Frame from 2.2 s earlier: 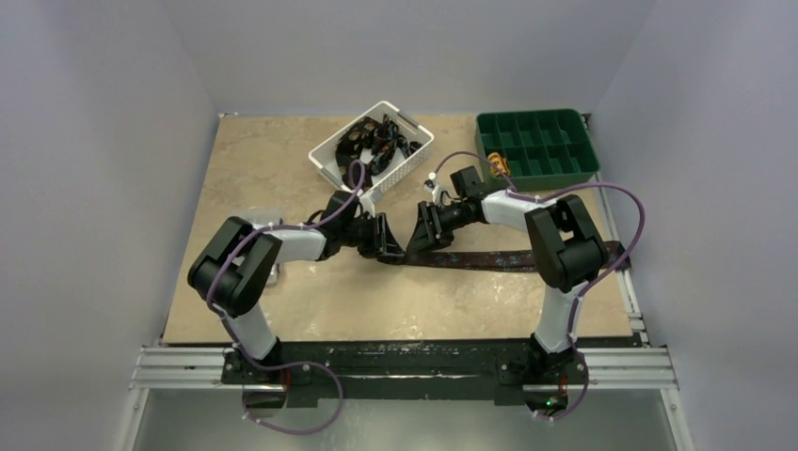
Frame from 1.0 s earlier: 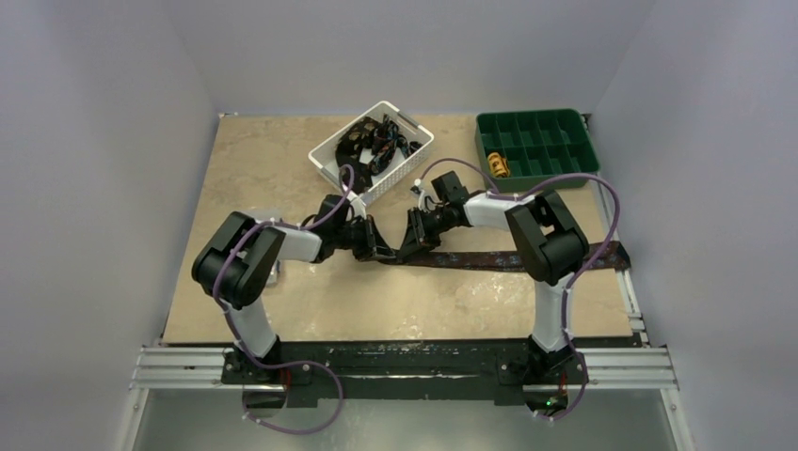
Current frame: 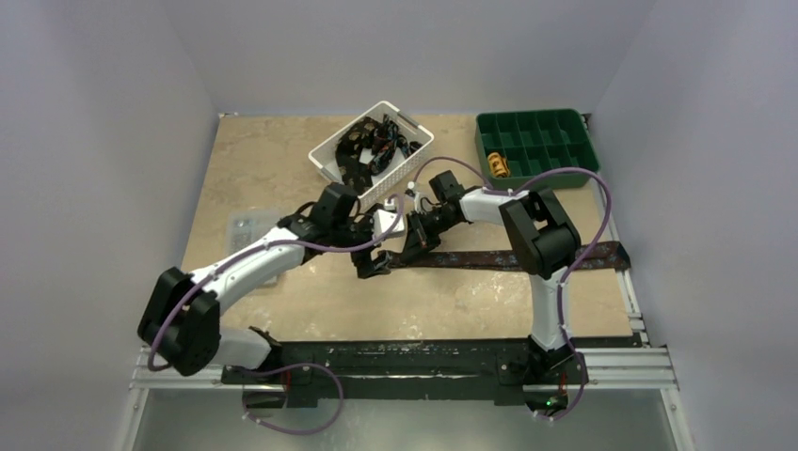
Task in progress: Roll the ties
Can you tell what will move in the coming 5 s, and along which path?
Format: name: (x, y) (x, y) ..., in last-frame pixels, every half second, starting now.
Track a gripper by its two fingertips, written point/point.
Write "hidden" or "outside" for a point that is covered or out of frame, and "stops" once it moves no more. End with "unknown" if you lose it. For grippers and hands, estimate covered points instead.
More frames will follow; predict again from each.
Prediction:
robot's left gripper: (386, 241)/(391, 272) (396, 253)/(400, 283) (400, 257)/(403, 282) (403, 251)/(406, 273) (402, 262)/(403, 268) (398, 257)/(401, 274) (397, 257)/(400, 268) (414, 254)/(416, 261) (414, 257)/(416, 267) stops
robot's right gripper: (402, 260)/(403, 260) (403, 262)/(404, 262) (408, 263)/(409, 263) (409, 265)/(410, 265) (411, 261)/(412, 261) (415, 262)/(416, 262) (415, 263)/(416, 263) (414, 263)/(415, 263) (415, 262)/(417, 262) (416, 261)/(418, 260) (417, 250)/(425, 248)

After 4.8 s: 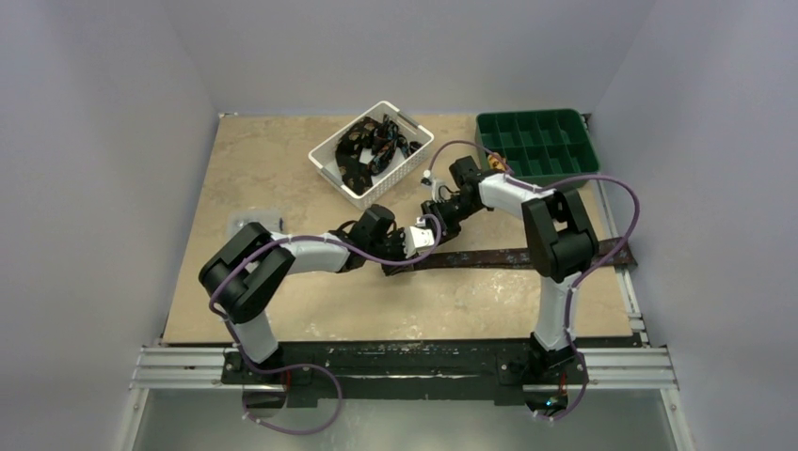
robot's left gripper: (411, 261)/(413, 269) (411, 261)/(413, 269) (411, 259)/(414, 273) (401, 255)/(407, 275) (406, 254)/(412, 271) (425, 253)/(429, 264) (409, 259)/(415, 276) (404, 254)/(411, 274) (414, 260)/(416, 267) (425, 256)/(428, 265) (424, 255)/(429, 266)

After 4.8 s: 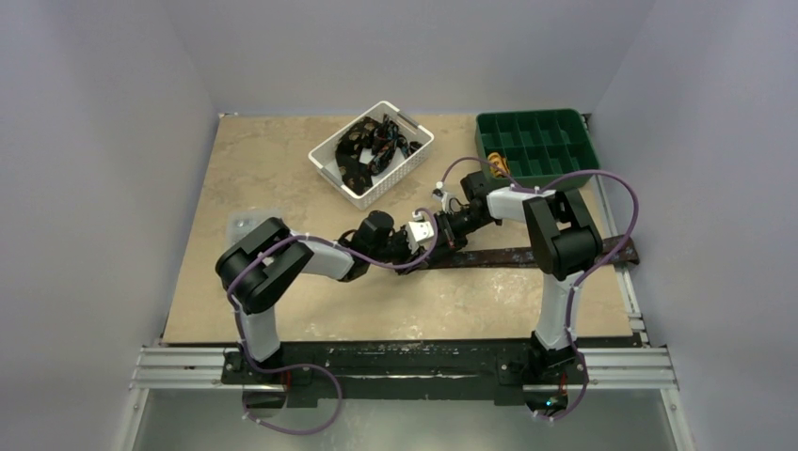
robot's left gripper: (425, 256)/(429, 264) (423, 256)/(426, 265) (420, 258)/(422, 266) (420, 257)/(422, 266) (413, 251)/(420, 273) (410, 252)/(419, 279) (426, 257)/(430, 271) (421, 256)/(426, 270) (413, 261)/(418, 276) (413, 258)/(420, 280) (422, 262)/(424, 274)

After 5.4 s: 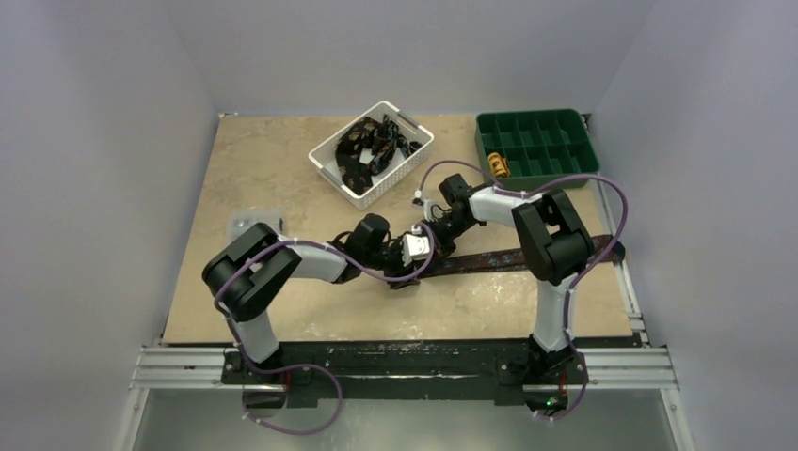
robot's left gripper: (416, 262)/(420, 281) (402, 264)/(407, 278) (417, 259)/(420, 271) (422, 261)/(425, 272) (423, 258)/(426, 268) (427, 258)/(429, 267) (428, 257)/(430, 267) (426, 252)/(431, 269) (417, 255)/(423, 275) (424, 252)/(431, 273) (430, 261)/(432, 267)
robot's right gripper: (420, 269)/(421, 269) (420, 270)/(421, 270) (420, 270)/(421, 270) (421, 269)/(422, 269) (422, 262)/(427, 262) (430, 254)/(435, 253) (425, 257)/(430, 256) (428, 260)/(429, 259) (432, 261)/(433, 262) stops

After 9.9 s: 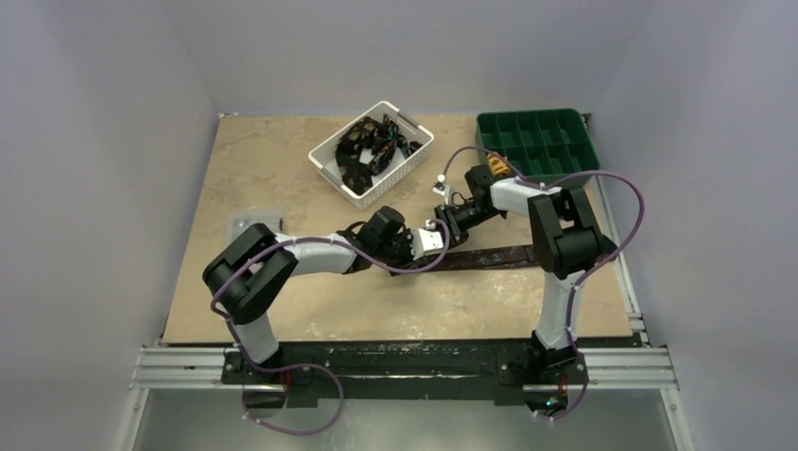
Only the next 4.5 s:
robot's right gripper: (428, 254)/(431, 253) (416, 256)/(422, 257) (415, 260)/(416, 260) (422, 262)/(423, 263) (428, 263)/(429, 264) (428, 264)/(429, 264) (420, 256)/(426, 257) (414, 261)/(415, 261) (420, 263)/(420, 263) (424, 263)/(425, 263)

